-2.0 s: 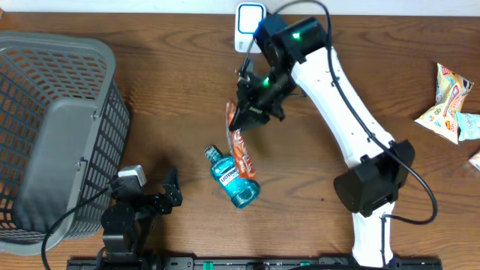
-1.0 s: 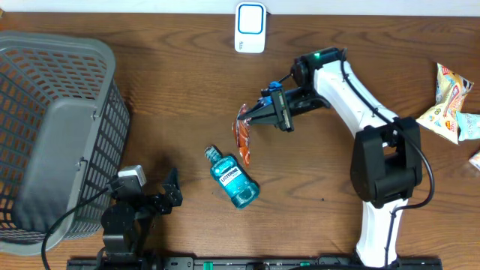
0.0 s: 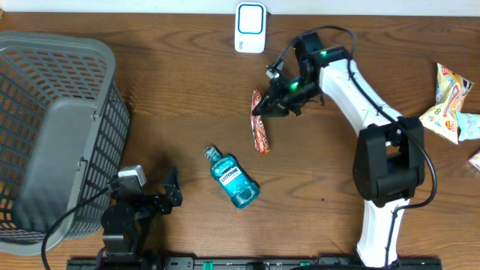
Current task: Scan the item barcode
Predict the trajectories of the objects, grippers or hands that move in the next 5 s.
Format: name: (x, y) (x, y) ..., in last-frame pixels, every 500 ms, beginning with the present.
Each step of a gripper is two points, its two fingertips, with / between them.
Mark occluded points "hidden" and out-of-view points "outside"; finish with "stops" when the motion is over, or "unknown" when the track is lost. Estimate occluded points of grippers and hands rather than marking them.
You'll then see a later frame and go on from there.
orange-red candy bar: (259, 122) (257, 125) (257, 125) (257, 125) (257, 125) (258, 127) (259, 128) (256, 127) (239, 149) (245, 154) (245, 154)
robot's right gripper: (255, 112)/(255, 112) (251, 107)/(276, 110) (241, 115)/(262, 110) (249, 121)/(260, 119) (249, 127)/(261, 124) (249, 126)/(262, 123) (261, 132)/(261, 132) (254, 128)/(254, 128) (248, 118)/(248, 118) (241, 136)/(249, 137) (241, 161)/(258, 147)

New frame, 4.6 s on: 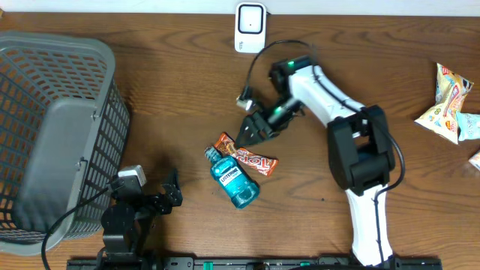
orange-red candy bar: (246, 154) (245, 154) (244, 154) (248, 161) (245, 140) (238, 131) (237, 133) (237, 134) (235, 135) stops
robot's right gripper: (236, 148)/(249, 144) (241, 161)/(258, 147) (250, 158)/(250, 158) (247, 164)/(247, 164) (238, 140)/(238, 140) (236, 137)/(236, 137) (257, 116)/(257, 116) (242, 134)/(242, 134) (248, 145)/(248, 145) (245, 126)/(245, 126) (231, 128)/(231, 128)

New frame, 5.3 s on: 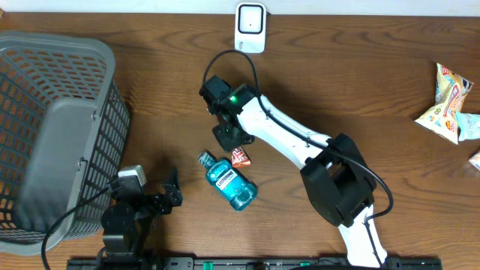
orange-red candy bar: (233, 139) (240, 139) (245, 139) (245, 139) (246, 139) (245, 141) (246, 141) (249, 145) (252, 151) (248, 156) (244, 161)
robot's right gripper: (234, 141)/(234, 141) (247, 142)/(247, 142) (237, 122)/(237, 122) (249, 136)/(249, 136) (251, 150)/(251, 150) (227, 140)/(248, 128) (242, 143)/(257, 134) (253, 140)/(253, 140) (244, 149)/(244, 149) (234, 153)/(242, 147) (239, 172)/(260, 152)

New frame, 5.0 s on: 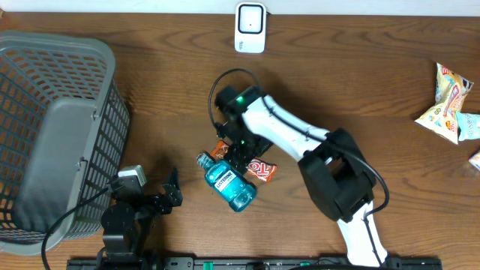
orange-red candy bar: (244, 161) (241, 166) (238, 171) (238, 173) (239, 173) (239, 173) (239, 173) (238, 173) (237, 175) (223, 164) (222, 162)
blue Listerine mouthwash bottle: (227, 182) (227, 183) (227, 184) (226, 186) (225, 188) (223, 191) stops
robot's right gripper: (239, 172)/(260, 152) (249, 155)/(273, 134) (245, 176)/(265, 152) (240, 175)/(260, 151) (235, 172)/(253, 151) (242, 183)/(255, 168) (240, 177)/(250, 167) (248, 174)/(248, 174) (238, 181)/(238, 181) (224, 171)/(224, 171) (223, 169)/(223, 169)

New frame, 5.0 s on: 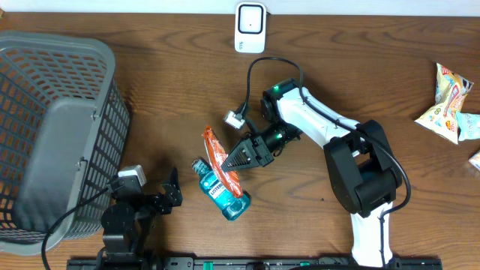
orange-red candy bar: (222, 162) (222, 149) (223, 142) (222, 143) (222, 143) (221, 144) (221, 136) (222, 123) (221, 120) (236, 124) (239, 125)
robot's right gripper: (223, 169)/(223, 169) (223, 130)/(223, 130) (221, 108)/(236, 95) (215, 162)/(229, 136) (221, 151)/(225, 140) (230, 152)/(231, 149) (228, 153)/(228, 153) (223, 129)/(223, 129) (221, 125)/(221, 125) (231, 126)/(245, 121) (242, 120)/(242, 120)

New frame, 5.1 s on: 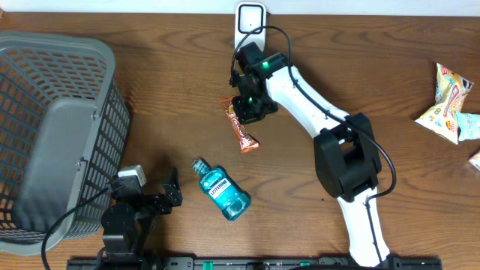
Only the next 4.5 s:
orange-red candy bar: (239, 125) (243, 123) (246, 122) (249, 122) (252, 123) (253, 123) (253, 133) stops
robot's right gripper: (242, 121)/(242, 121) (239, 126)/(239, 126) (246, 135)/(246, 135) (241, 101)/(241, 101) (249, 119)/(249, 119) (264, 116)/(264, 116) (273, 131)/(274, 130) (259, 137)/(259, 137) (252, 148)/(265, 144) (236, 137)/(267, 130)

